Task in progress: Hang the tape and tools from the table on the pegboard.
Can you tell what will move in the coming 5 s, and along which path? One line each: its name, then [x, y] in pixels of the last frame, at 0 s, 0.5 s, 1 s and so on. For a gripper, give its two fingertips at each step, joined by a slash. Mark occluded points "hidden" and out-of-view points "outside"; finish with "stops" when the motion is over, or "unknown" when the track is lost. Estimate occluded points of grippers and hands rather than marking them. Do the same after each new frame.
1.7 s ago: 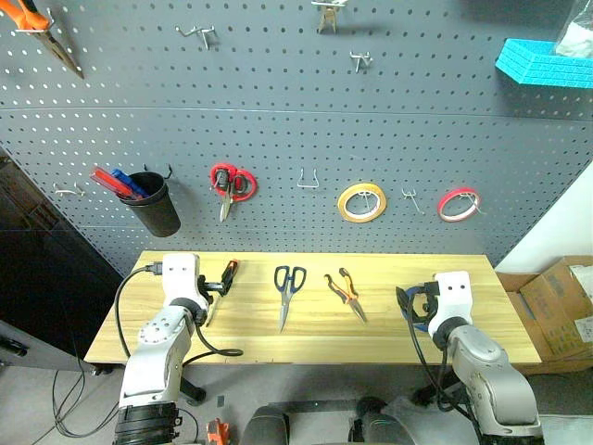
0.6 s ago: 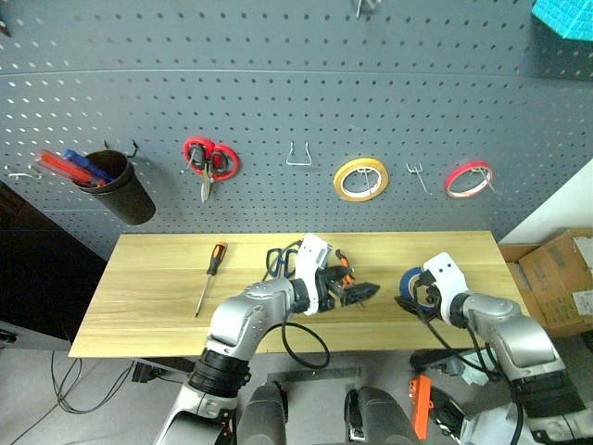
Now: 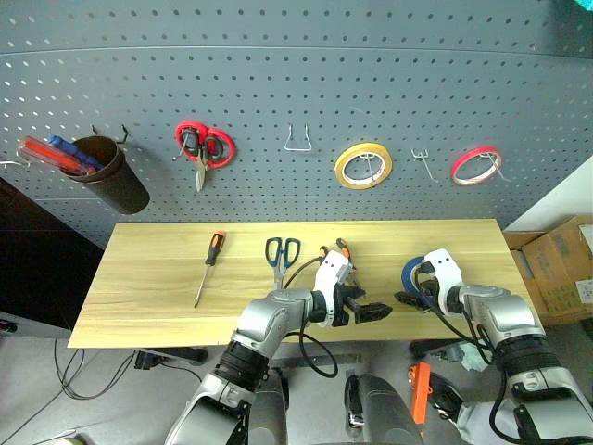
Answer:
blue tape roll: [423, 277] [432, 265] [441, 253] [430, 221] [410, 202] [403, 188] [399, 185] [408, 181] [412, 176] stops
orange and black pliers: [344, 265] [342, 266] [340, 267] [339, 269] [338, 272] [337, 272] [336, 271] [339, 266] [339, 261] [339, 261] [332, 223]
left gripper: [365, 292]/[393, 310] [364, 279]/[381, 290] [363, 267]/[368, 271] [366, 237]/[369, 240] [374, 219]/[378, 222] [359, 231]/[368, 234] [301, 278]/[329, 281] [292, 291]/[320, 292] [289, 288]/[317, 289] [290, 284]/[318, 285] [292, 261]/[307, 262]
right gripper: [394, 295]/[422, 271] [404, 285]/[422, 268] [414, 275]/[423, 266] [405, 246]/[413, 237] [390, 228]/[397, 219] [370, 249]/[401, 226] [341, 287]/[368, 268] [333, 287]/[356, 263] [333, 278]/[351, 262] [339, 272]/[349, 265] [332, 238]/[346, 230]

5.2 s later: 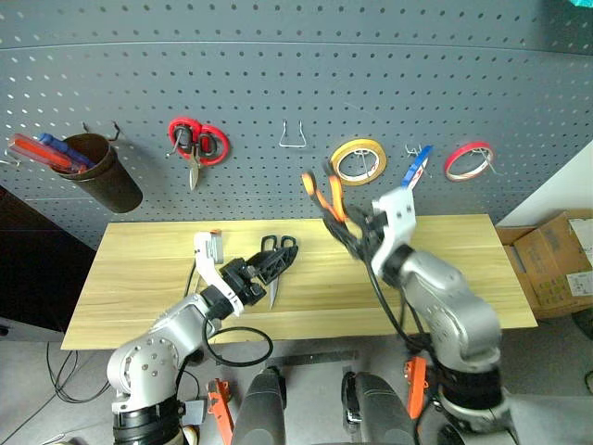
blue tape roll: [414, 172] [415, 182] [419, 187] [420, 188] [417, 187] [412, 184] [409, 182] [407, 181] [406, 181] [423, 191] [420, 193]
orange and black pliers: [327, 198] [300, 118] [300, 110] [320, 139] [324, 143] [316, 141] [312, 140] [310, 139] [308, 139] [328, 146] [326, 149]
blue-handled scissors: [276, 264] [279, 268] [285, 268] [288, 268] [288, 268] [284, 268] [282, 268] [281, 268] [260, 247] [223, 211] [227, 199]
orange and black screwdriver: [206, 263] [207, 265] [214, 263] [219, 263] [220, 263] [215, 265] [213, 265] [211, 266] [209, 266] [224, 265] [224, 267]
left gripper: [293, 247]/[298, 248] [289, 218]/[295, 218] [283, 212]/[289, 212] [259, 221]/[283, 218] [259, 266]/[288, 266] [264, 282]/[293, 286] [266, 281]/[294, 286] [272, 279]/[282, 282] [252, 265]/[258, 266] [211, 238]/[219, 240] [208, 224]/[228, 229]
right gripper: [325, 216]/[345, 207] [293, 138]/[314, 130] [292, 129]/[310, 123] [296, 176]/[329, 165] [302, 258]/[325, 228] [326, 300]/[336, 261] [330, 304]/[339, 265] [329, 300]/[337, 261] [329, 291]/[343, 252] [328, 260]/[357, 223] [329, 256]/[358, 221]

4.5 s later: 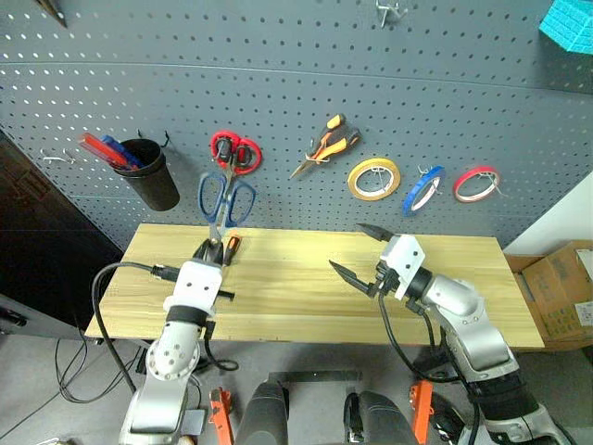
blue tape roll: [423, 191] [420, 193] [416, 195] [413, 197] [410, 197] [409, 193] [411, 179] [408, 170] [411, 175] [415, 183] [421, 193]
orange and black pliers: [328, 146] [326, 149] [324, 152] [322, 155] [320, 155] [317, 151] [311, 135] [304, 126] [310, 131] [320, 139] [331, 147]
blue-handled scissors: [223, 211] [227, 199] [230, 186] [233, 178] [231, 176] [226, 173] [213, 161] [200, 155] [209, 158] [223, 162] [239, 167]
orange and black screwdriver: [224, 265] [224, 267] [224, 270] [223, 272] [222, 272] [218, 271] [210, 263] [211, 259] [179, 248] [138, 234] [129, 145]
left gripper: [211, 238]/[219, 240] [208, 224]/[228, 229] [205, 209]/[238, 217] [203, 198]/[246, 210] [191, 252]/[235, 257] [187, 253]/[228, 257] [194, 255]/[233, 258] [207, 251]/[220, 253] [176, 240]/[184, 241] [134, 228]/[144, 229] [126, 140]/[136, 141]
right gripper: [328, 260]/[357, 223] [329, 256]/[358, 221] [331, 253]/[359, 218] [331, 249]/[359, 215] [320, 241]/[354, 205] [288, 263]/[312, 226] [275, 281]/[291, 243] [275, 283]/[290, 245] [277, 249]/[300, 216] [280, 208]/[313, 179] [270, 184]/[306, 159]

